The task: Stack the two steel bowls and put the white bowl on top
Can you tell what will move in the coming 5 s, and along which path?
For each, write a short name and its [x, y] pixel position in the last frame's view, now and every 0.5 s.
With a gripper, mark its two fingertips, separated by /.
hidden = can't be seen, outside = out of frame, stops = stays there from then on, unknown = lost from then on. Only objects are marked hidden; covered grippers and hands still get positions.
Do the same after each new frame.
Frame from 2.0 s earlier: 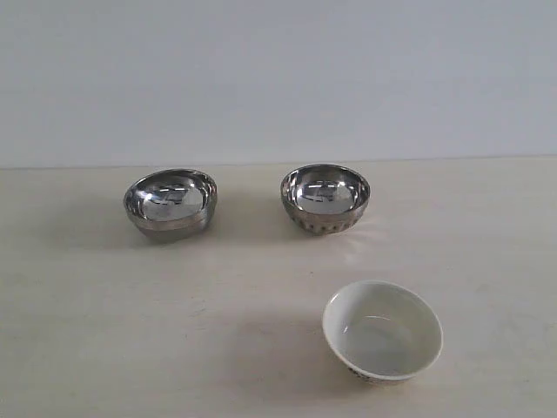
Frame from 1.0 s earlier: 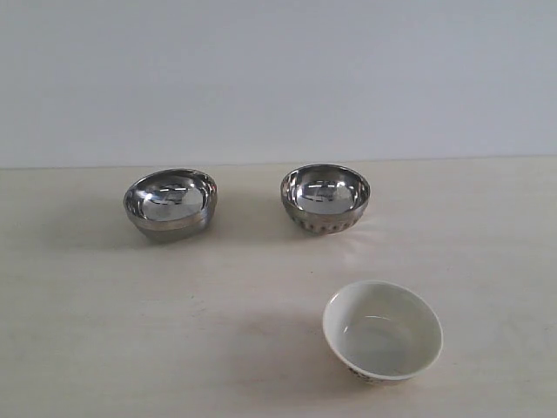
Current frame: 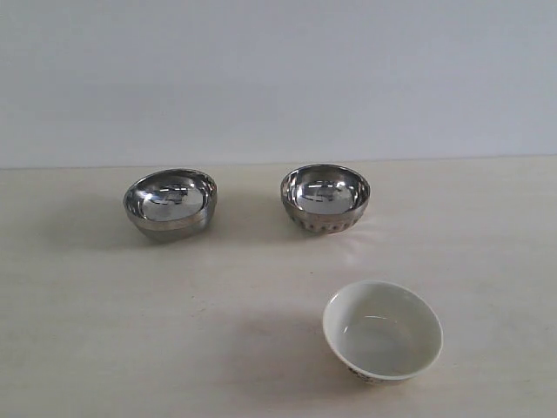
smooth steel bowl: [171, 205] [171, 205] [171, 205] [171, 207] [168, 212] [174, 202] [206, 228] [250, 280] [276, 317] [349, 310] [339, 314]
white ceramic bowl: [382, 332] [382, 332] [382, 332] [382, 332] [382, 332] [382, 332] [382, 332] [382, 332] [399, 334] [471, 339] [483, 341]
robot's left gripper: outside [54, 161]/[111, 145] [107, 205]/[157, 194] [112, 227]/[158, 215] [133, 216]/[136, 216] [131, 174]/[134, 173] [173, 226]/[177, 226] [227, 261]/[231, 261] [244, 291]/[248, 291] [320, 282]/[323, 283] [310, 287]/[313, 288]

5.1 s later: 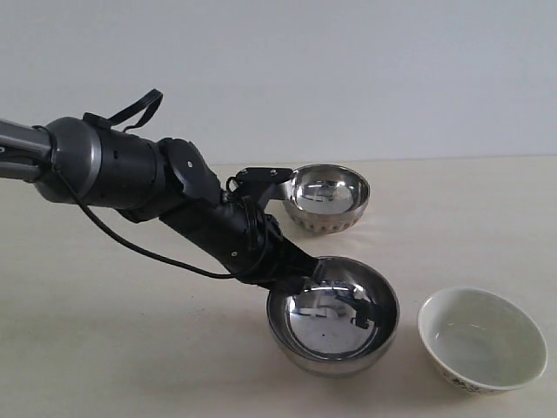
smooth steel bowl: [333, 315] [320, 317] [320, 321] [322, 322] [320, 316] stops
robot's left gripper: [301, 287]/[304, 288] [289, 290]/[293, 291] [289, 293]/[293, 294] [288, 301]/[291, 302] [275, 255]/[309, 267] [280, 171]/[283, 172] [160, 184]/[164, 186] [38, 282]/[42, 283] [15, 338]/[18, 341] outside outside

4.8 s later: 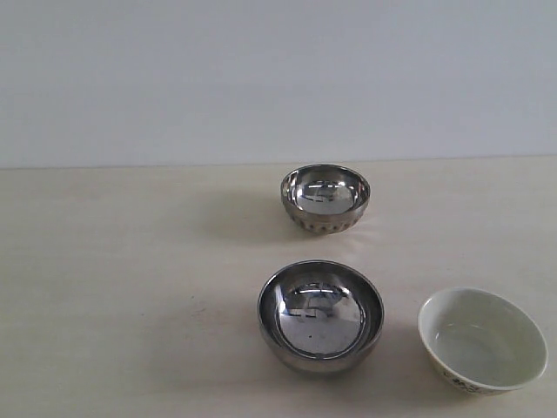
robot's right gripper: outside outside outside outside outside outside outside outside [423, 93]/[482, 95] [348, 188]/[391, 192] [337, 207]/[374, 211]

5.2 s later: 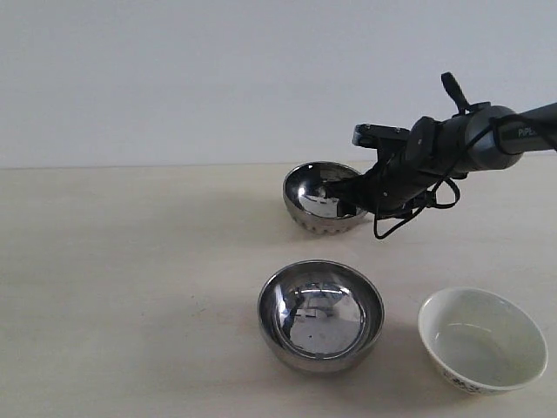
dimpled steel bowl: [326, 198] [328, 197] [330, 187] [341, 165] [335, 209] [328, 251] [325, 275] [322, 287] [319, 294] [318, 301] [321, 306]
robot's right gripper: [337, 213]/[373, 216] [346, 208]/[361, 209] [346, 169]/[362, 170] [360, 129]/[377, 130] [357, 184]/[374, 187] [342, 221]/[359, 222] [333, 246]/[349, 245] [328, 250]/[345, 248] [331, 267]/[347, 264] [314, 262]/[346, 255] [315, 211]/[324, 209]

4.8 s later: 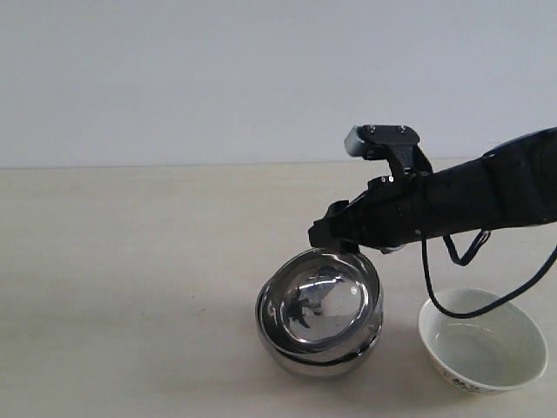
smooth steel bowl: [319, 320] [319, 320] [322, 320] [331, 325] [337, 333] [339, 337] [337, 337] [329, 339] [323, 345] [318, 349] [313, 345]
dimpled steel bowl: [321, 307] [321, 306] [324, 306] [334, 309] [340, 315] [339, 318] [338, 316] [326, 300] [322, 315] [319, 330] [315, 328]
robot's right gripper: [308, 236]/[341, 231] [327, 230]/[327, 230] [364, 280]/[364, 280] [370, 309]/[371, 309] [362, 283]/[362, 283] [347, 267]/[384, 244] [367, 293]/[383, 282] [364, 265]/[364, 265] [361, 276]/[362, 275] [360, 298]/[361, 298] [356, 308]/[356, 307]

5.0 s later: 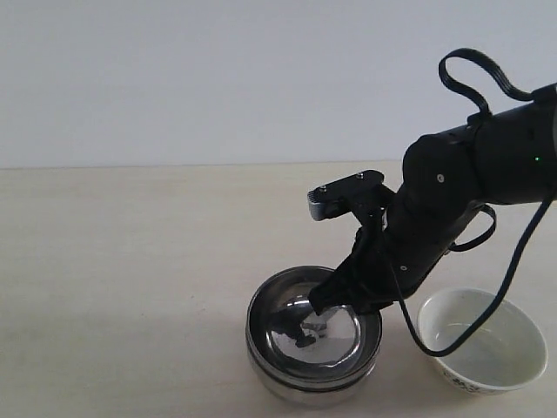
white ceramic bowl: [482, 341] [482, 341] [482, 341] [482, 341] [482, 341] [482, 341] [482, 341] [465, 326] [440, 289] [359, 272] [311, 299]
robot's right gripper: [356, 308]/[356, 307] [336, 313]/[371, 294] [335, 271]/[335, 270] [306, 336]/[306, 336] [409, 259]/[449, 231] [505, 307]/outside [479, 332]/[530, 326] [489, 333]/[497, 332] [477, 277]/[478, 277] [361, 250]/[361, 249] [338, 300]/[339, 300]

